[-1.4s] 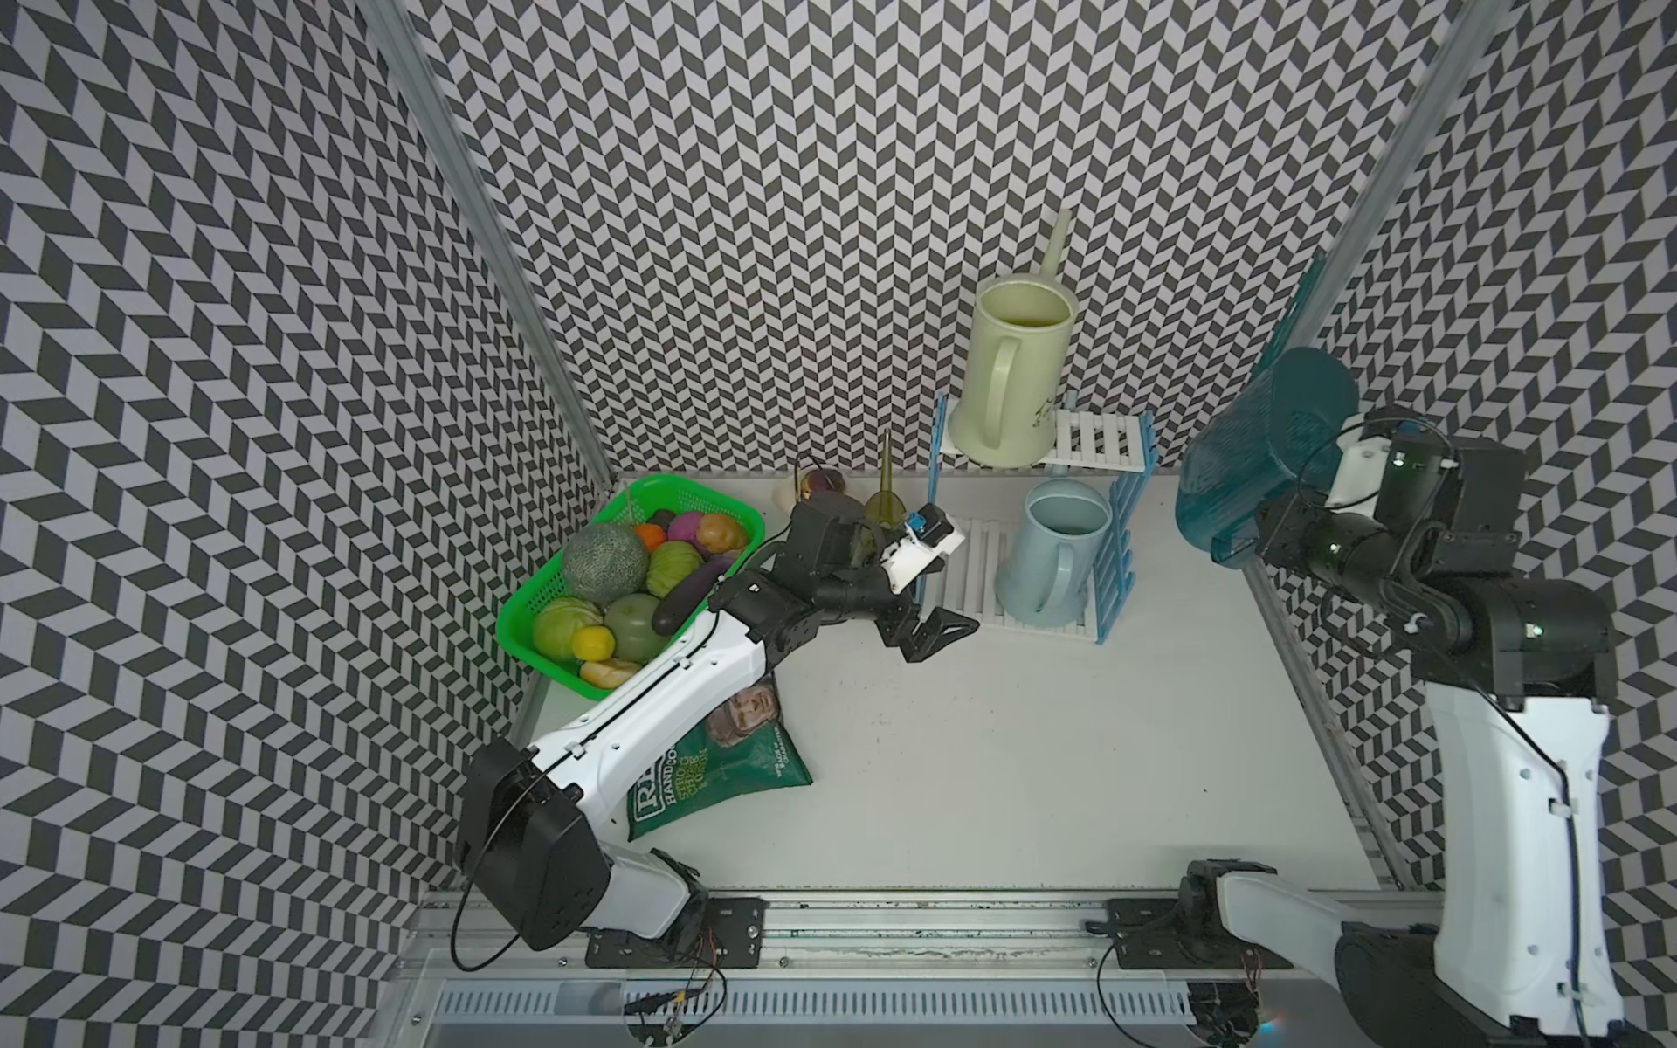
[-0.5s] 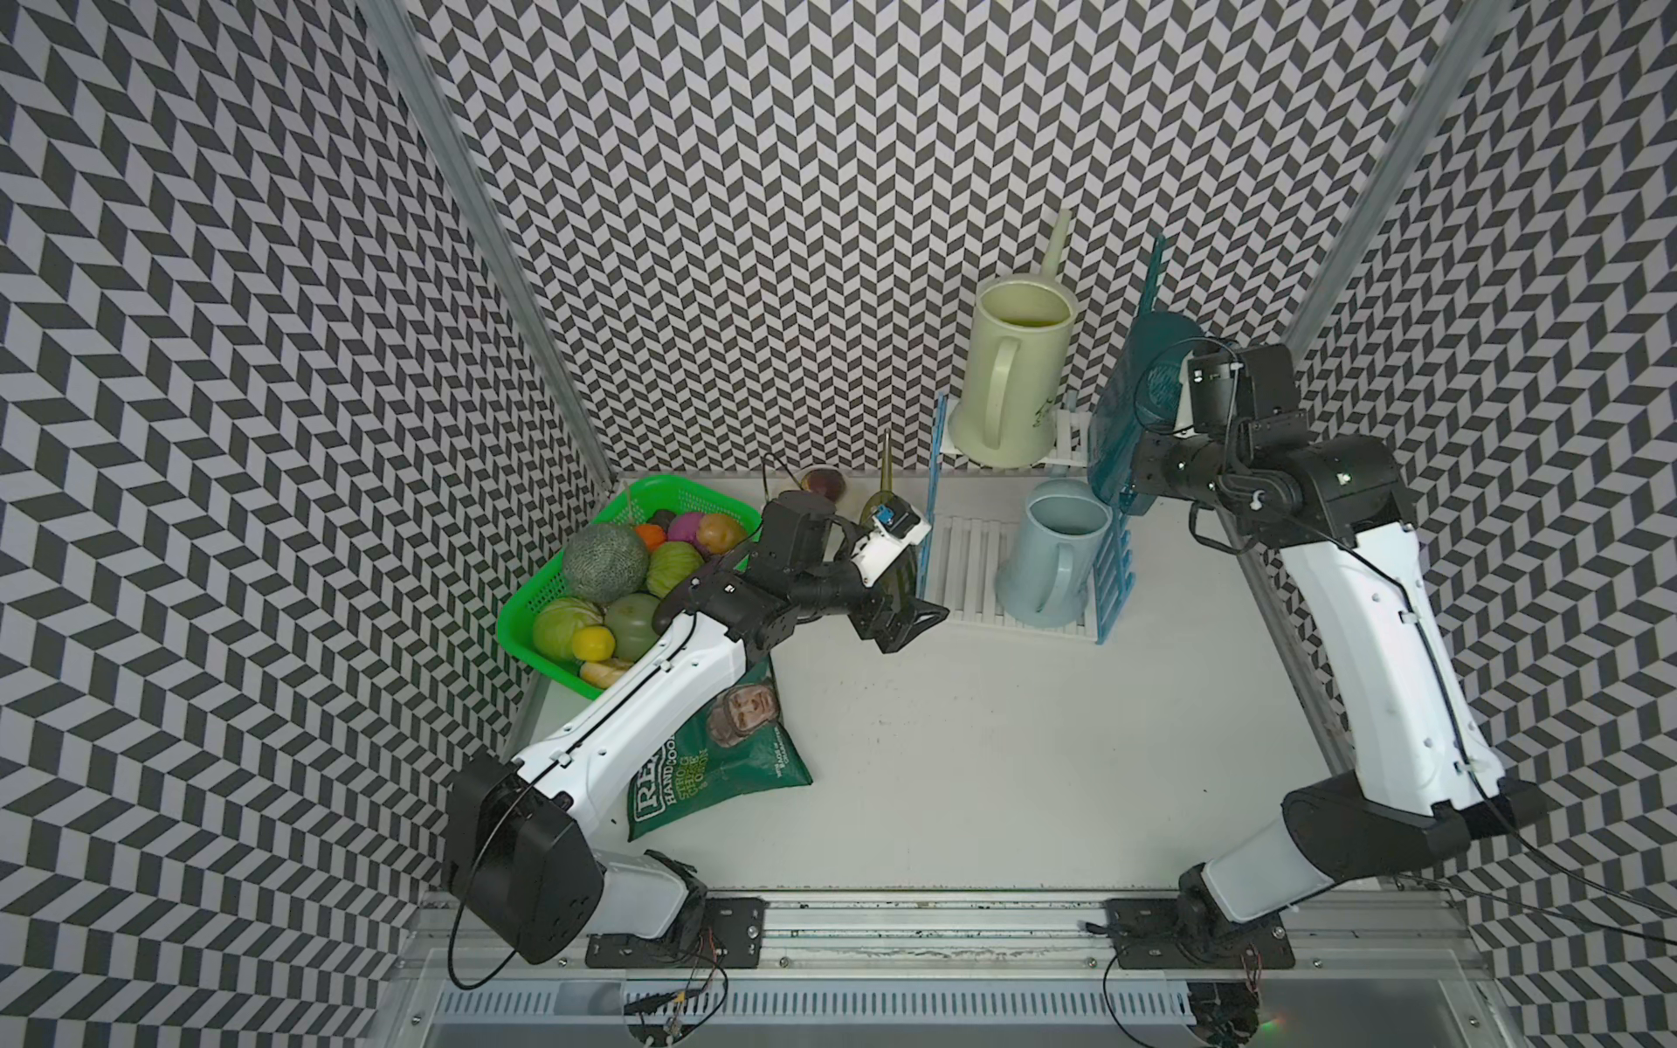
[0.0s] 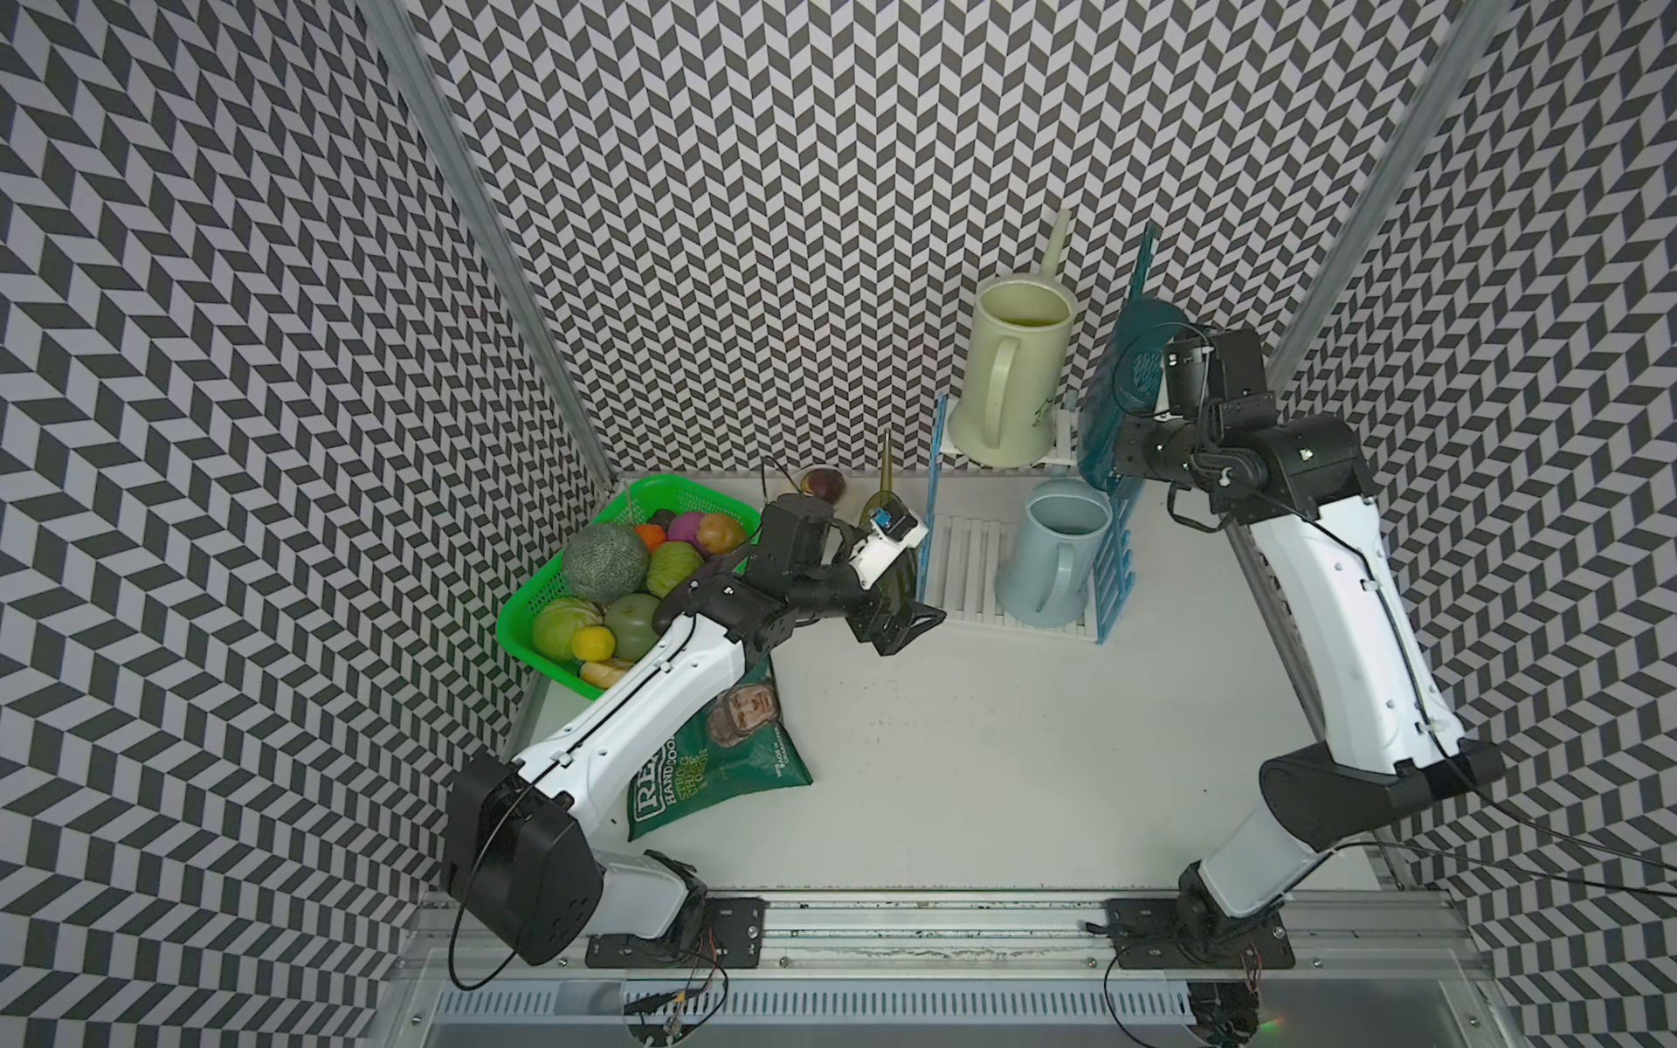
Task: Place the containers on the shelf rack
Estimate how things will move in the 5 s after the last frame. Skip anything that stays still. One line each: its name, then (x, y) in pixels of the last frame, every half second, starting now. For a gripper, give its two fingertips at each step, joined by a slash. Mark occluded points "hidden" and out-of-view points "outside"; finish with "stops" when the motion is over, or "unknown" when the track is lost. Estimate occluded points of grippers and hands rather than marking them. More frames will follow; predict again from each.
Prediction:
robot's left gripper: (905, 562)/(942, 616) (903, 565)/(940, 618) (903, 565)/(940, 618) (900, 566)/(937, 618) (889, 574)/(927, 624) (842, 576)/(899, 605) (852, 591)/(894, 605) (847, 586)/(878, 595) (837, 589)/(862, 597) (837, 583)/(859, 591) (838, 568)/(860, 577)
robot's right gripper: (1130, 438)/(1150, 441) (1127, 423)/(1145, 426) (1124, 414)/(1150, 418) (1118, 414)/(1153, 419) (1116, 407)/(1168, 415) (1158, 465)/(1248, 476) (1162, 517)/(1251, 529) (1160, 525)/(1248, 536) (1161, 532)/(1249, 545) stops

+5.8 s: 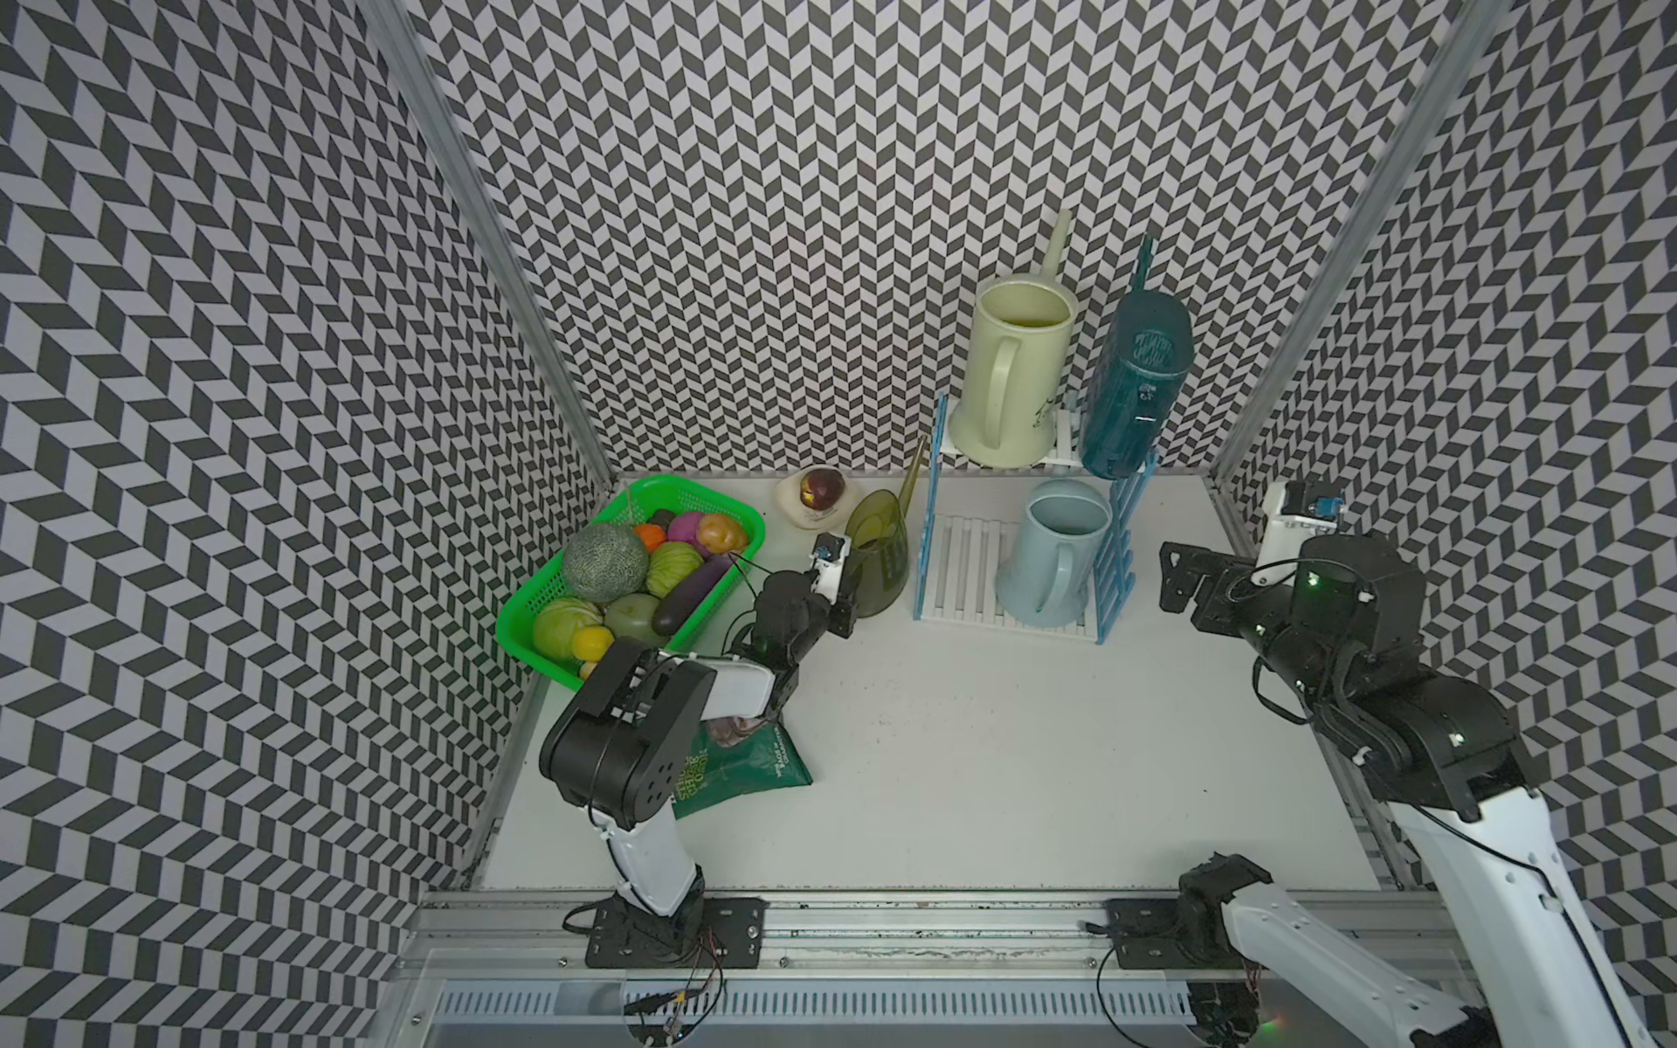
translucent olive watering can: (875, 548) (839, 562) (827, 601) (822, 661) (829, 679) (836, 698) (856, 706) (872, 703) (883, 692) (886, 671) (884, 647)
robot's left gripper: (844, 568)/(857, 573) (809, 565)/(823, 571) (796, 591)/(810, 601) (803, 643)/(815, 655) (814, 642)/(826, 654) (812, 672)/(822, 686) (828, 677)/(837, 692) (848, 669)/(856, 683) (859, 658)/(866, 671) (868, 643)/(878, 654) (859, 622)/(871, 630)
robot's right gripper: (1164, 548)/(1251, 562) (1161, 557)/(1247, 570) (1125, 586)/(1203, 579) (1117, 596)/(1192, 586) (1125, 591)/(1201, 586) (1179, 606)/(1237, 622) (1161, 593)/(1201, 602) (1149, 582)/(1181, 589) (1139, 579)/(1161, 582) (1119, 580)/(1135, 582) (1108, 584)/(1125, 587)

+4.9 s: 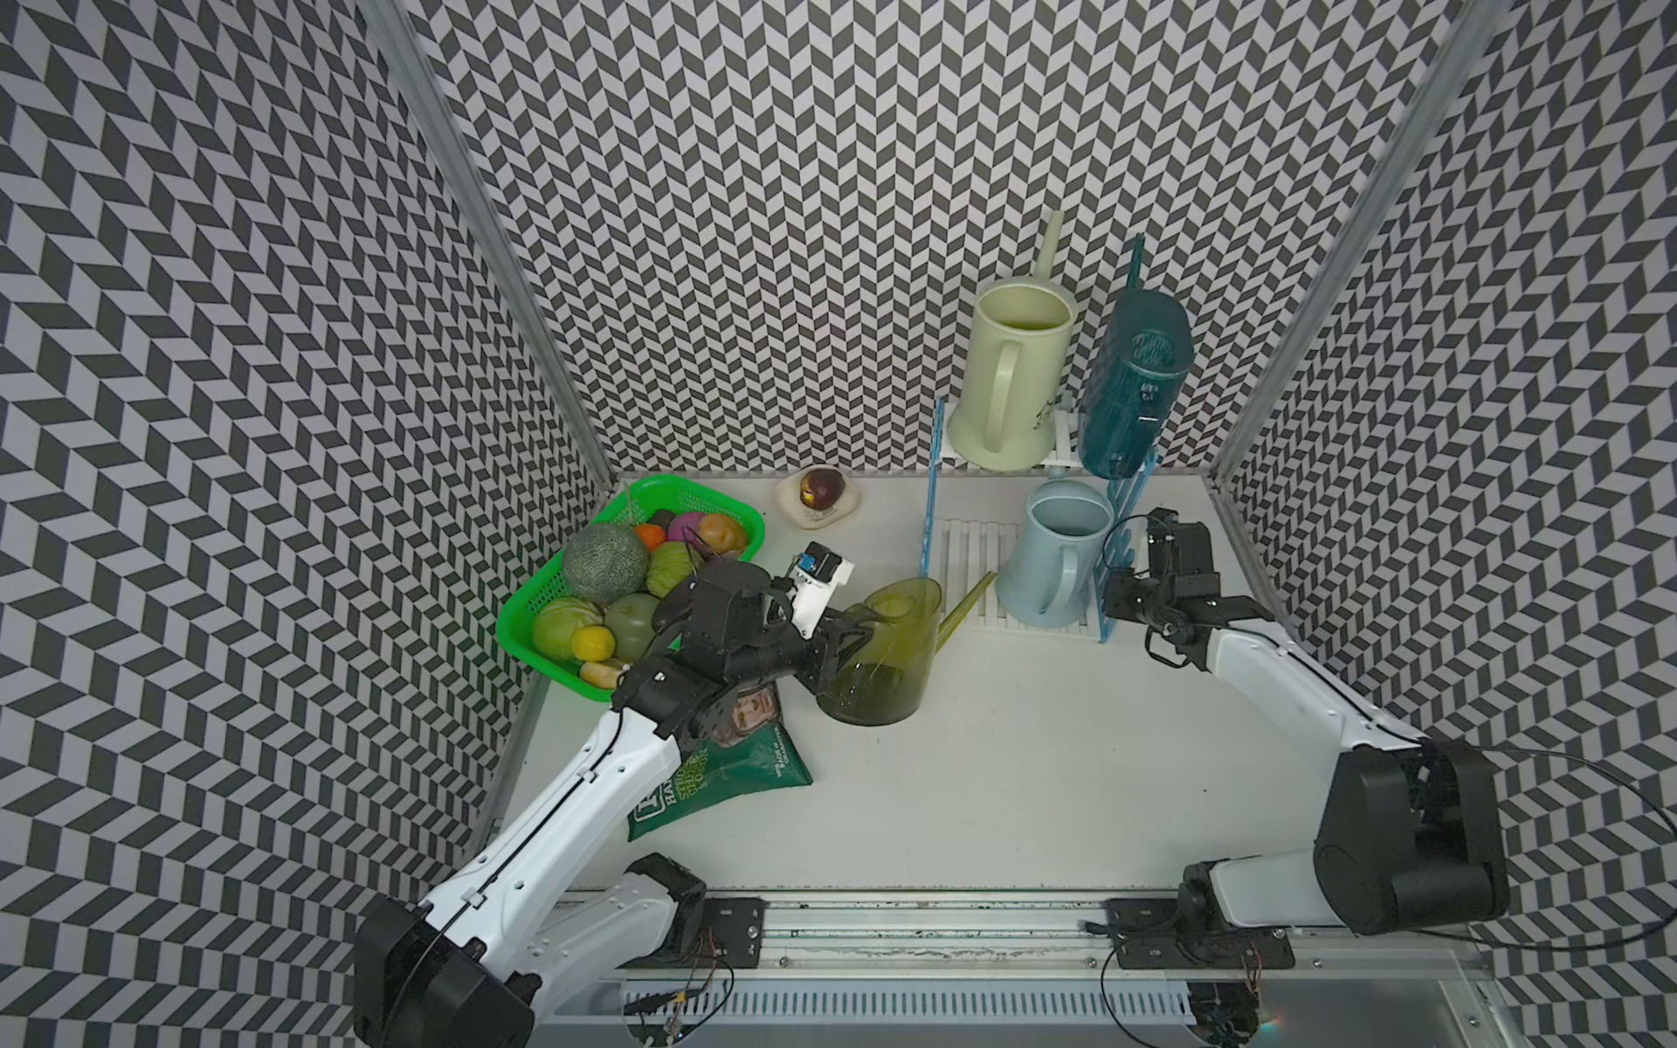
translucent olive watering can: (883, 650) (887, 635) (893, 620) (907, 605) (922, 595) (935, 579) (946, 568) (949, 556) (951, 544) stops
robot's left gripper: (859, 623)/(871, 633) (860, 606)/(873, 613) (866, 599)/(879, 605) (877, 582)/(891, 587) (895, 575)/(910, 580) (912, 569)/(926, 573) (922, 560)/(937, 564) (924, 560)/(939, 563) (932, 555)/(947, 559) stops

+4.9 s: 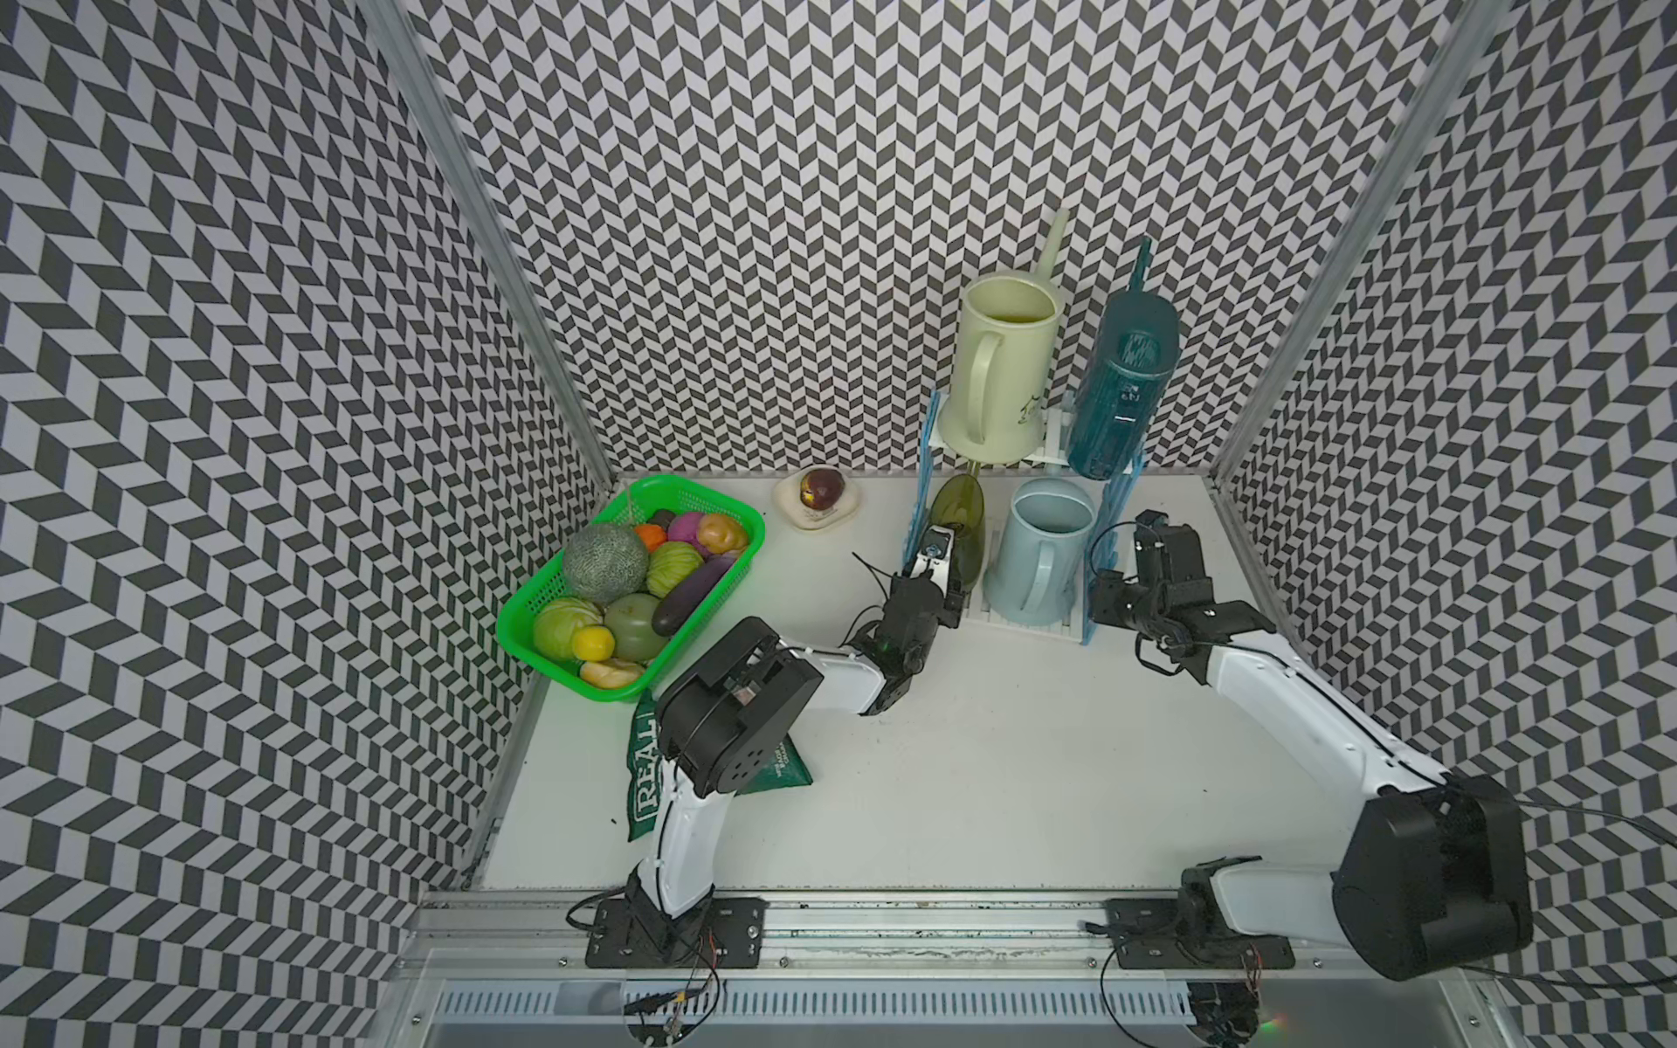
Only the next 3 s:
robot's left gripper: (931, 554)/(955, 561) (923, 548)/(963, 560) (922, 530)/(982, 556) (811, 522)/(876, 551) (681, 596)/(747, 602) (673, 597)/(739, 596) (669, 604)/(736, 601)
robot's right gripper: (1089, 587)/(1121, 593) (1099, 579)/(1144, 588) (1138, 580)/(1210, 596) (1152, 604)/(1227, 624) (1171, 635)/(1243, 658) (1151, 621)/(1220, 638) (1114, 592)/(1180, 596)

